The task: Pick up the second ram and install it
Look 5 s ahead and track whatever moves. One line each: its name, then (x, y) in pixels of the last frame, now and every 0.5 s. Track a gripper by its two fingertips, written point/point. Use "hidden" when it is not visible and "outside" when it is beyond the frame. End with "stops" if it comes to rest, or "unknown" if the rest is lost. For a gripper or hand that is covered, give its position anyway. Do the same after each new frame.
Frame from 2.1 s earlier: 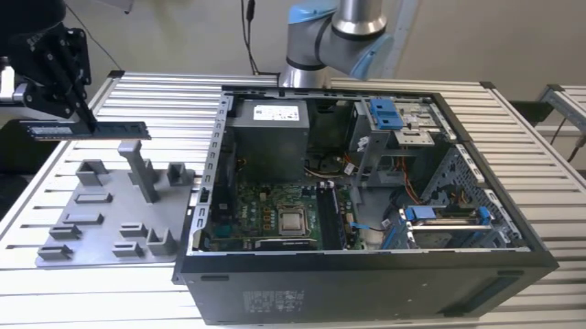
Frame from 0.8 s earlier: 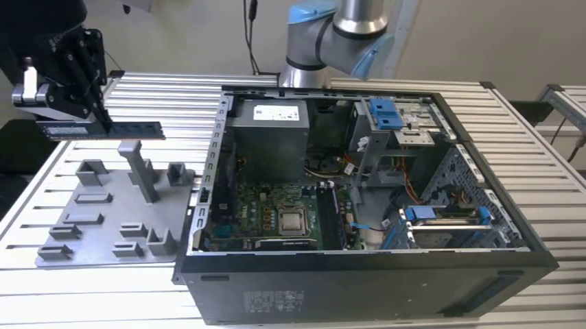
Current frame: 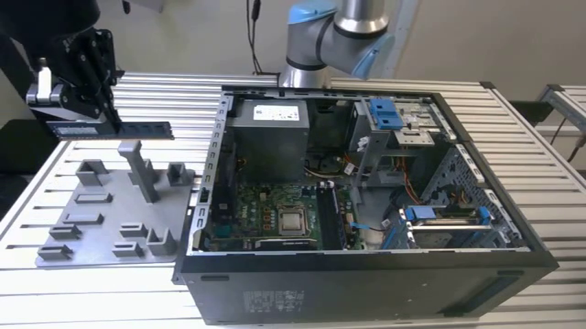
black RAM stick: (110, 131) (116, 131) (121, 131) (127, 131) (133, 131) (138, 131) (143, 131) (148, 131) (153, 131) (157, 131) (160, 131)
gripper: (112, 129)/(111, 131) (118, 129)/(117, 131) (124, 129)/(123, 131) (129, 129)/(128, 131) (135, 129)/(134, 131) (140, 129)/(139, 131) (144, 129)/(143, 131) (150, 129)/(149, 131) (155, 129)/(154, 131) (158, 129)/(158, 131) (161, 129)/(161, 131)

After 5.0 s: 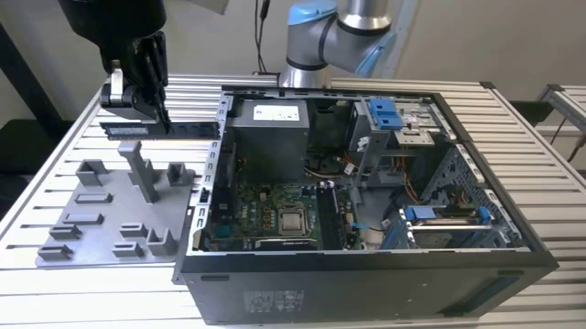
black RAM stick: (160, 131) (163, 131) (165, 131) (168, 131) (171, 131) (174, 131) (181, 131) (192, 131) (202, 131) (213, 132) (222, 132)
gripper: (161, 129)/(161, 131) (164, 129)/(164, 131) (167, 129)/(167, 131) (170, 129)/(170, 131) (173, 129)/(173, 131) (176, 129)/(175, 131) (181, 129)/(180, 131) (189, 129)/(189, 132) (203, 129)/(203, 132) (215, 130)/(214, 132) (223, 130)/(223, 132)

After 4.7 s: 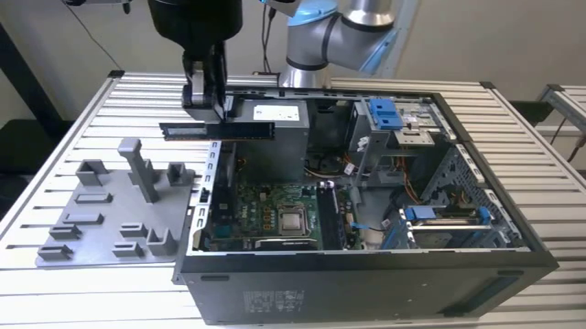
black RAM stick: (217, 132) (225, 132) (232, 132) (239, 132) (244, 132) (251, 132) (257, 132) (264, 132) (270, 132) (277, 132) (284, 132)
gripper: (218, 130)/(218, 132) (226, 130)/(226, 132) (233, 130)/(233, 132) (239, 130)/(239, 132) (245, 130)/(245, 132) (251, 130)/(251, 132) (257, 130)/(257, 132) (264, 130)/(264, 132) (272, 130)/(272, 132) (278, 130)/(278, 132) (284, 130)/(284, 132)

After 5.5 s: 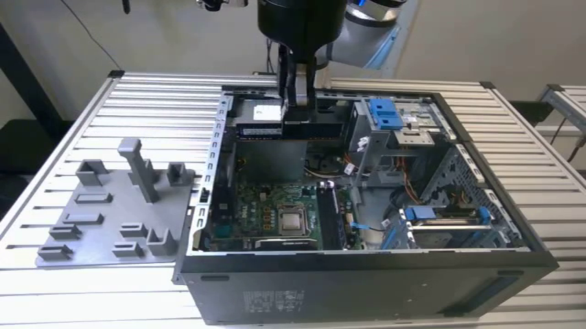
black RAM stick: (290, 132) (298, 132) (306, 132) (315, 132) (324, 132) (333, 133) (340, 133) (346, 133) (349, 133) stops
gripper: (290, 130)/(290, 132) (297, 130)/(298, 132) (306, 130)/(306, 132) (315, 130)/(315, 132) (324, 130)/(324, 133) (332, 130)/(332, 133) (339, 130)/(339, 133) (345, 131)/(345, 133) stops

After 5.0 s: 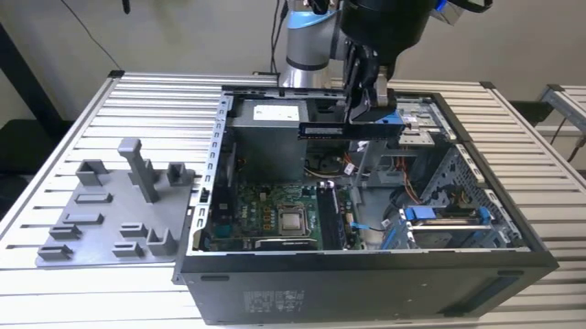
black RAM stick: (352, 132) (350, 125) (348, 119) (346, 115) (344, 109) (345, 105) stops
gripper: (349, 130)/(349, 132) (347, 123)/(347, 125) (345, 117)/(345, 118) (344, 113)/(344, 115) (342, 106)/(342, 107) (344, 103)/(345, 105) stops

